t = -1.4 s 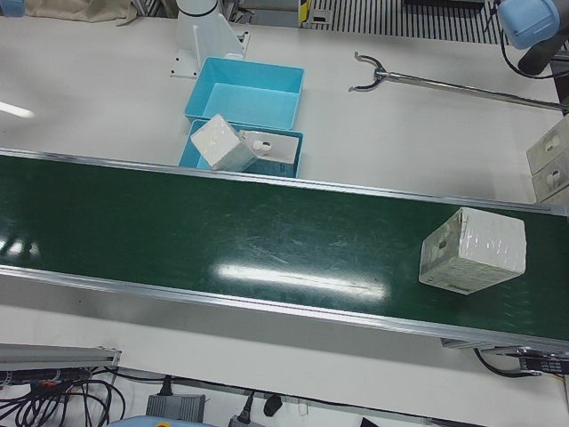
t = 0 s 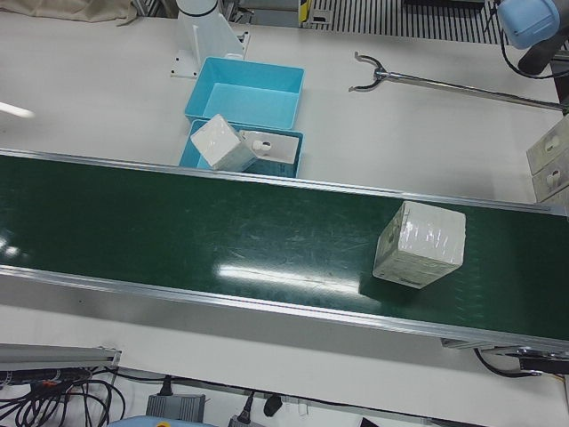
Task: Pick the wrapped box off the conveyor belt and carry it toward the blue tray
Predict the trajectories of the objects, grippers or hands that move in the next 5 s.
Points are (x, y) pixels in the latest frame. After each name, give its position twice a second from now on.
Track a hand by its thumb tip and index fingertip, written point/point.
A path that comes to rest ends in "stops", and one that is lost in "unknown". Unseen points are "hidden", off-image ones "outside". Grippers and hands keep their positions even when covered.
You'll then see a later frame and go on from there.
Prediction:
white plastic-wrapped box: (420, 244) (401, 242) (382, 239) (363, 237) (343, 235) (323, 232) (303, 230) (283, 228) (264, 226) (246, 224) (228, 222)

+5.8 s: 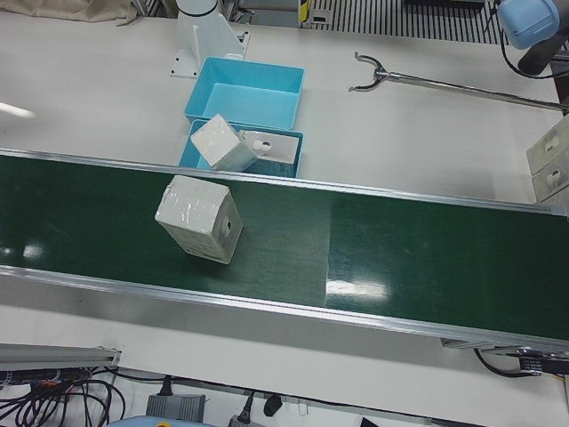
white plastic-wrapped box: (199, 219) (182, 217) (165, 215) (147, 212) (130, 210) (113, 208) (96, 207) (79, 205) (63, 203) (46, 201) (31, 199)
five-fingered robot hand: outside outside outside outside outside outside outside outside (6, 119)/(20, 146) (10, 121)/(25, 146) (16, 124)/(33, 147)

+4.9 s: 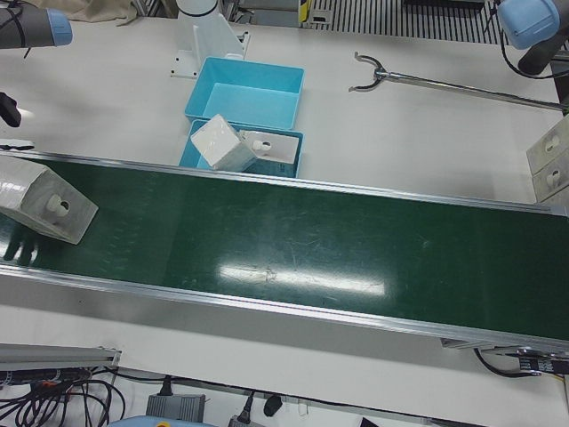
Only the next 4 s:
white plastic-wrapped box: (33, 199) (19, 197) (14, 193) (11, 188) (10, 174) (14, 145) (51, 126) (114, 114) (177, 102)
five-fingered robot hand: (15, 124)/(33, 146) (18, 128)/(37, 151) (19, 130)/(35, 155) (20, 132)/(31, 158) (19, 126)/(28, 154) (16, 108)/(23, 136) (40, 85)/(48, 120) (84, 58)/(94, 104) (129, 31)/(141, 88)

